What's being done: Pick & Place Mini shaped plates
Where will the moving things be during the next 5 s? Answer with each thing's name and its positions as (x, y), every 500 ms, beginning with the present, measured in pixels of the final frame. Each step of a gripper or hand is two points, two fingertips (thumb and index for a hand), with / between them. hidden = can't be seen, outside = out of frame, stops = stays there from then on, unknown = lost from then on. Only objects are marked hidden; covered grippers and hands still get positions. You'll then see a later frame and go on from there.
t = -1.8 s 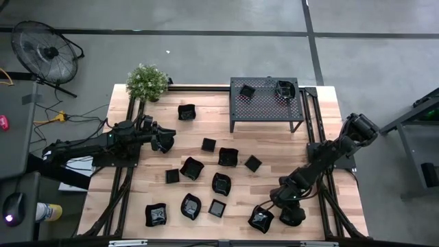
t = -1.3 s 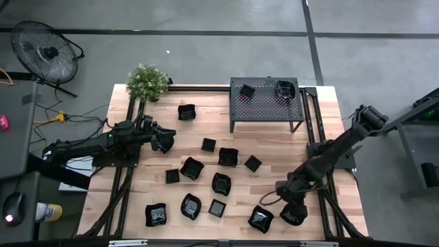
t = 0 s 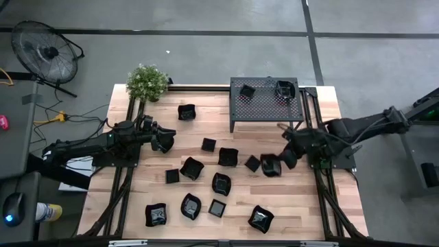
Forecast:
black wavy mini plate: (271, 165) (274, 124) (281, 94) (285, 87) (286, 86) (286, 86) (285, 87) (286, 87) (285, 88) stops
human hand: outside outside (345, 246)/(353, 242) (345, 245)/(351, 225) (345, 235)/(351, 214) (344, 226)/(351, 207) (345, 223)/(352, 205) (344, 222)/(351, 205) (342, 220)/(348, 203) (342, 221)/(349, 204) (348, 233)/(354, 214)
robot's right gripper: (275, 158)/(275, 158) (281, 120)/(281, 120) (289, 89)/(289, 89) (294, 81)/(294, 81) (295, 81)/(295, 81) (292, 81)/(292, 81) (291, 82)/(291, 82) (292, 84)/(292, 84) (291, 84)/(291, 84) (290, 85)/(292, 84) (291, 82)/(293, 81)

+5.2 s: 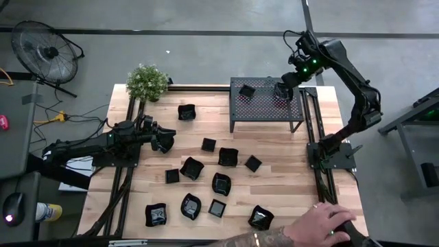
robot's right gripper: (290, 85)/(292, 83) (291, 101)/(293, 99) (291, 138)/(293, 135) (281, 160)/(282, 158) (265, 163)/(267, 162) (257, 163)/(259, 161) (256, 163)/(258, 160) (257, 162)/(259, 160) (256, 161)/(260, 156) (256, 163)/(259, 158) (256, 162)/(258, 161)

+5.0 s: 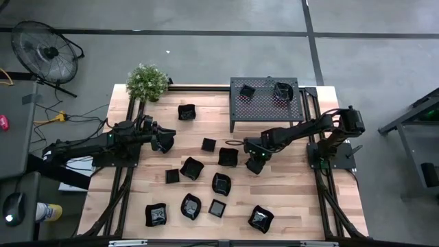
small black square plate: (253, 164) (252, 165) (250, 158) (251, 133) (249, 115) (248, 97) (247, 86) stops
robot's right gripper: (256, 162)/(258, 161) (256, 163)/(256, 163) (256, 155)/(256, 155) (257, 132)/(258, 132) (261, 102)/(261, 102) (252, 88)/(252, 88) (252, 90)/(252, 90) (251, 92)/(251, 92) stops

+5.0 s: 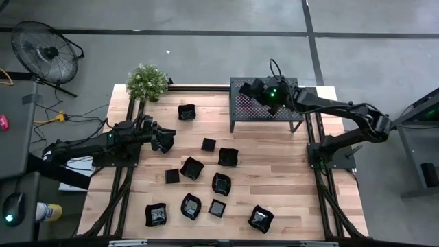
robot's right gripper: (250, 94)/(250, 94) (250, 93)/(250, 93) (250, 93)/(250, 93) (250, 93)/(250, 93) (249, 92)/(251, 94) (248, 91)/(250, 94) (245, 100)/(247, 102) (257, 124)/(260, 124) (270, 149)/(273, 147) (278, 174)/(278, 170) (275, 196)/(276, 192)

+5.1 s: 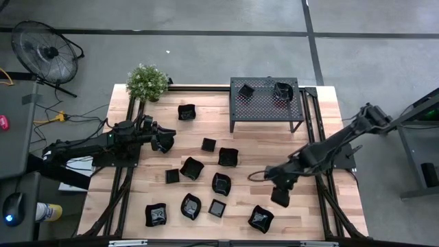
black wavy mini plate: (261, 219) (261, 219) (261, 219) (261, 219) (261, 219) (261, 219) (260, 219) (258, 219) (260, 204) (265, 168) (269, 138)
robot's right gripper: (274, 201)/(275, 197) (269, 211)/(270, 207) (268, 214)/(269, 210) (265, 214)/(265, 209) (263, 214)/(264, 210) (264, 214)/(265, 212) (264, 213)/(264, 213) (263, 213)/(263, 213) (267, 197)/(267, 197) (271, 160)/(271, 160) (277, 138)/(277, 138)

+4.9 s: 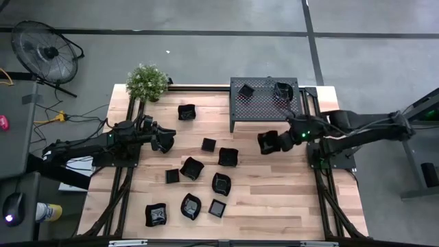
black wavy mini plate: (269, 142) (268, 121) (263, 104) stops
robot's right gripper: (276, 141)/(276, 141) (275, 122)/(275, 122) (271, 106)/(271, 106) (272, 106)/(272, 106) (271, 105)/(272, 105) (270, 103)/(272, 103) (272, 104)/(275, 104) (275, 116)/(276, 113) (284, 119)/(284, 116) (284, 118)/(285, 115) (284, 122)/(285, 119)

